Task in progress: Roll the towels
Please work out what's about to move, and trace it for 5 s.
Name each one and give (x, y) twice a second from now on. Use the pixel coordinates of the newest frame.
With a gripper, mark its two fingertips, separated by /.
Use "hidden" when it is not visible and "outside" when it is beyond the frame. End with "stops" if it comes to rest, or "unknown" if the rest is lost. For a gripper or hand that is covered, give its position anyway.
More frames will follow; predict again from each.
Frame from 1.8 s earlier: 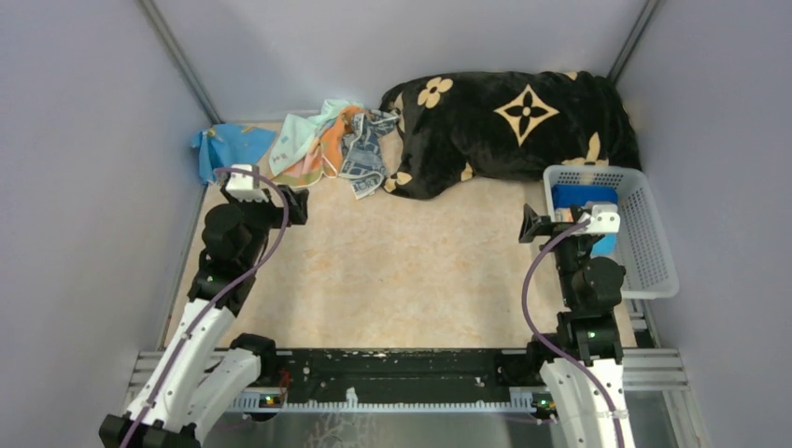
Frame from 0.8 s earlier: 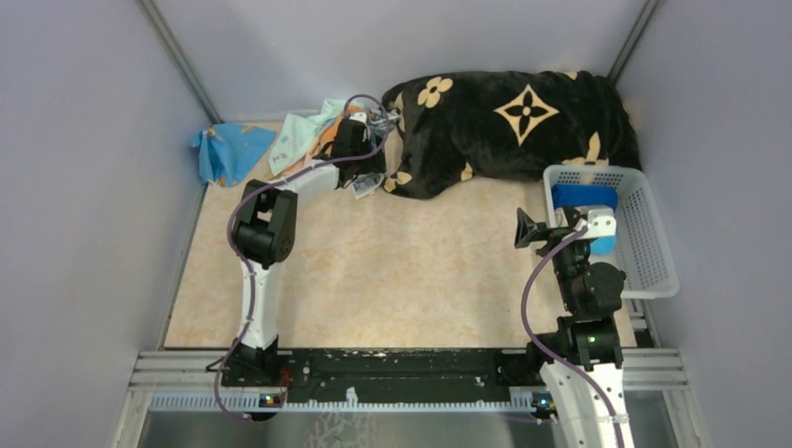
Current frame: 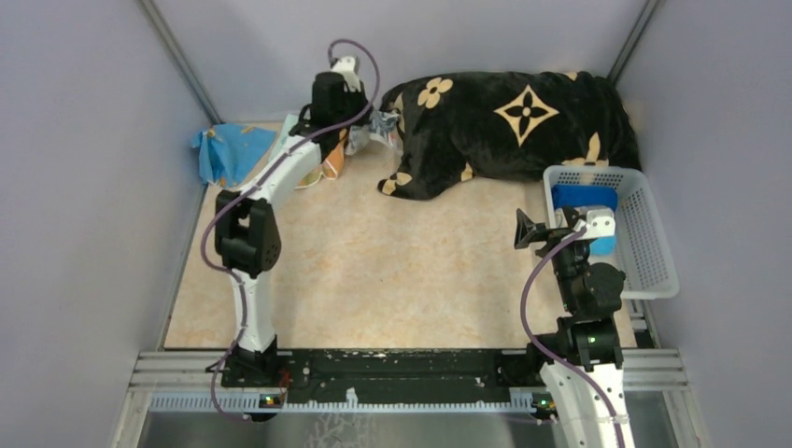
blue patterned towel: (371, 130) (354, 148) (367, 188) (421, 255) (422, 255) (423, 255) (424, 252) (426, 258) (425, 273) stops
robot's left gripper: (372, 107)/(372, 107) (333, 27)/(333, 27) (376, 147)/(377, 147) (426, 206)/(442, 218) (339, 237)/(363, 235) (322, 262)/(344, 254) (343, 258)/(343, 258) (335, 241)/(335, 241) (325, 259)/(341, 258) (332, 256)/(348, 254) (348, 252)/(357, 252)
robot's right gripper: (520, 207)/(563, 203) (520, 208)/(564, 204) (518, 209)/(561, 203) (503, 208)/(543, 202) (478, 229)/(508, 229) (465, 255)/(491, 262) (467, 254)/(493, 262) (473, 233)/(499, 245) (484, 238)/(512, 248) (483, 235)/(513, 242) (483, 234)/(513, 241)

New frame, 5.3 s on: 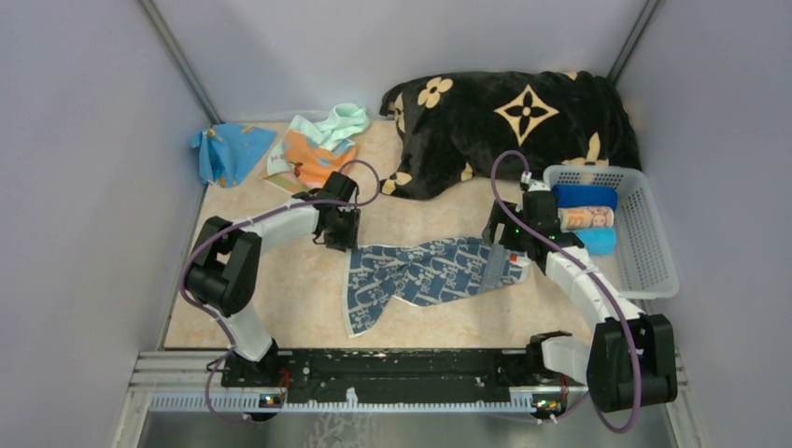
blue patterned towel: (423, 277) (423, 277) (413, 276) (393, 272) (387, 271) (386, 271) (386, 272) (387, 256) (391, 221) (400, 224) (407, 265)
robot's left gripper: (346, 249)/(356, 249) (344, 248)/(355, 249) (345, 248)/(345, 248) (306, 250)/(306, 250) (304, 243)/(304, 243) (304, 243)/(304, 243) (303, 243)/(303, 243) (301, 237)/(301, 237) (287, 176)/(287, 176) (273, 198)/(273, 198) (304, 227)/(304, 227)
robot's right gripper: (484, 233)/(513, 240) (483, 234)/(512, 240) (483, 234)/(513, 240) (487, 229)/(516, 234) (480, 225)/(495, 226) (476, 220)/(484, 219) (477, 223)/(485, 222) (485, 222)/(485, 222) (504, 171)/(504, 171) (526, 189)/(527, 189) (509, 216)/(510, 216)

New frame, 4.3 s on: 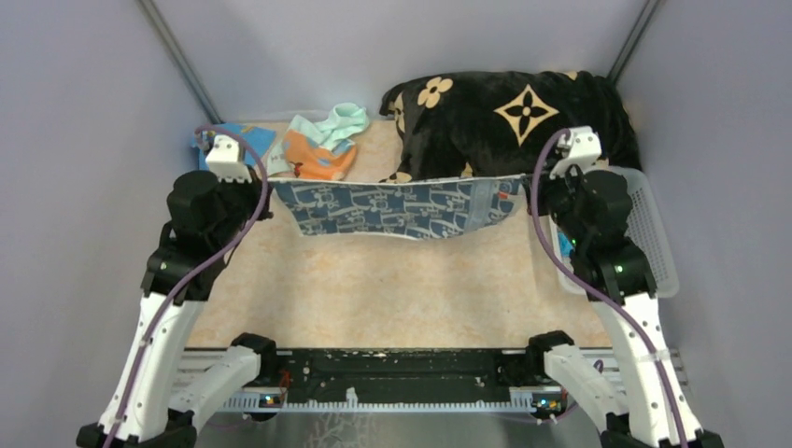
blue patterned towel: (397, 208) (404, 254) (408, 259) (407, 251) (407, 254) (407, 262) (408, 263) (409, 265) (409, 265) (410, 265) (410, 254)
robot's left gripper: (270, 183)/(270, 183) (298, 223)/(298, 223) (313, 199)/(313, 199) (311, 201)/(311, 201) (306, 231)/(306, 231) (307, 251)/(307, 251) (306, 250)/(306, 250) (306, 252)/(306, 252) (296, 261)/(303, 255) (305, 244)/(320, 234) (328, 236)/(340, 229)
robot's right gripper: (524, 176)/(524, 176) (510, 211)/(511, 211) (505, 201)/(506, 201) (506, 202)/(506, 202) (507, 226)/(508, 226) (511, 246)/(511, 246) (510, 261)/(510, 261) (511, 270)/(511, 270) (506, 273)/(513, 278) (494, 258)/(508, 268) (484, 238)/(499, 246)

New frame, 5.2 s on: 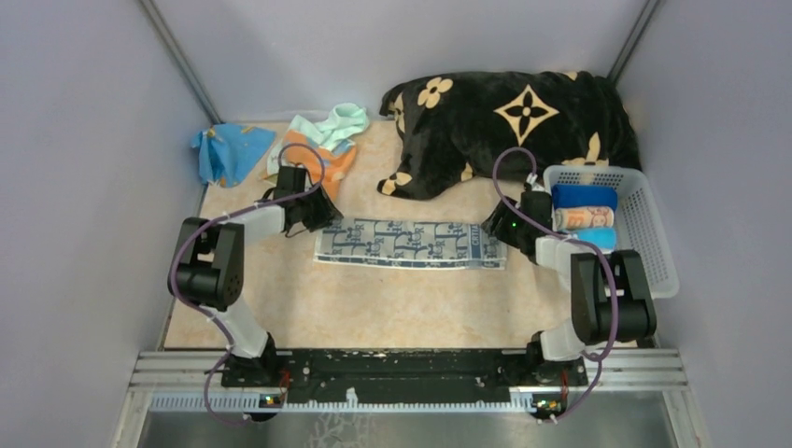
robot's left gripper: (329, 222)/(340, 216) (316, 222)/(330, 214) (314, 249)/(328, 241) (314, 250)/(328, 243) (314, 250)/(327, 243) (313, 246)/(324, 240) (316, 239)/(322, 236) (322, 234)/(326, 232) (322, 243)/(322, 243) (312, 238)/(312, 238) (311, 245)/(311, 245)
robot's right gripper: (482, 226)/(498, 233) (494, 224)/(510, 231) (497, 248)/(511, 253) (493, 244)/(504, 248) (493, 240)/(499, 243) (494, 241)/(496, 242) (492, 241)/(494, 242) (492, 242)/(493, 243) (493, 242)/(493, 243) (503, 247)/(504, 247) (502, 254)/(503, 254)

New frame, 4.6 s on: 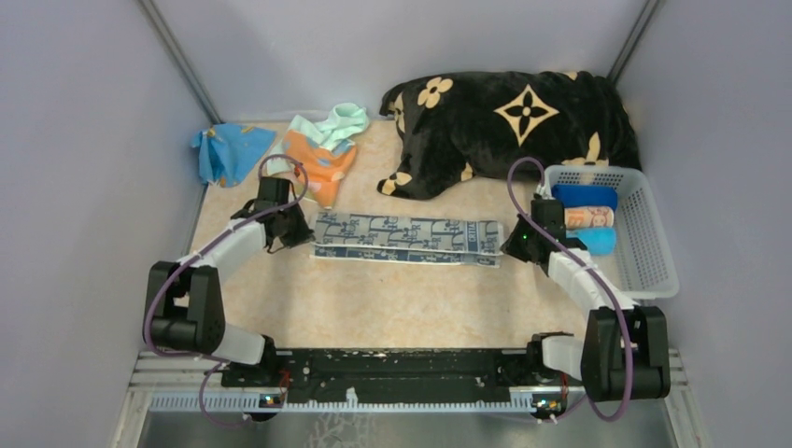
blue patterned towel: (407, 239) (406, 241) (404, 243) (400, 245) (395, 247) (395, 248) (402, 250) (403, 250) (403, 250) (411, 248) (436, 243)
robot's left gripper: (311, 237)/(311, 237) (311, 248)/(311, 248) (310, 251)/(310, 251) (308, 254)/(308, 254) (289, 251)/(309, 240) (310, 228)/(325, 221) (307, 242)/(327, 231) (294, 231)/(319, 222) (288, 229)/(315, 224) (294, 229)/(320, 224) (316, 254)/(337, 246)
robot's right gripper: (504, 248)/(504, 248) (502, 257)/(502, 257) (501, 259)/(501, 259) (498, 263)/(499, 263) (496, 242)/(509, 247) (474, 229)/(486, 233) (481, 225)/(494, 229) (490, 244)/(506, 247) (491, 247)/(501, 249) (502, 247)/(503, 247) (519, 219)/(520, 219)

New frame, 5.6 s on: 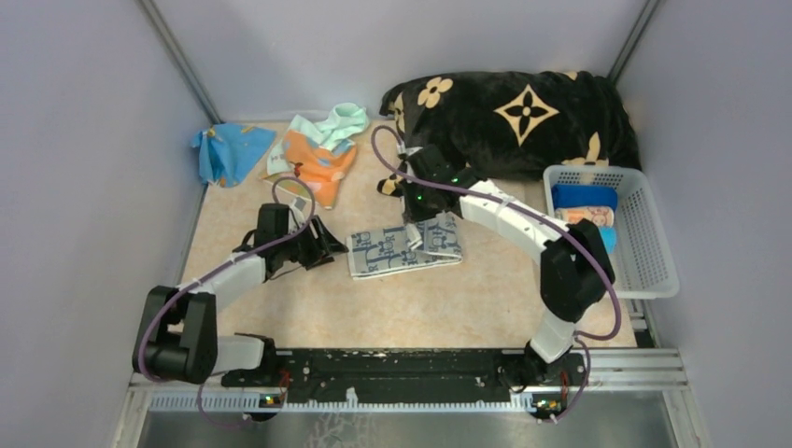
blue patterned towel: (407, 245) (401, 248) (399, 249) (400, 250) (399, 250) (397, 250) (395, 250) (393, 250) (391, 250) (390, 252) (393, 257)
robot's left gripper: (335, 258)/(348, 249) (348, 262)/(353, 258) (352, 263)/(353, 262) (353, 263)/(354, 262) (335, 263)/(346, 257) (372, 239)/(381, 236) (356, 258)/(364, 253) (349, 250)/(361, 244) (347, 249)/(357, 244) (363, 222)/(381, 219) (377, 222)/(397, 226)
robot's right gripper: (406, 219)/(407, 219) (376, 238)/(377, 238) (364, 238)/(364, 238) (360, 252)/(362, 251) (378, 238)/(389, 236) (424, 235)/(432, 236) (429, 253)/(436, 256) (413, 218)/(420, 219) (419, 235)/(427, 237) (400, 301)/(410, 297) (415, 281)/(431, 273)

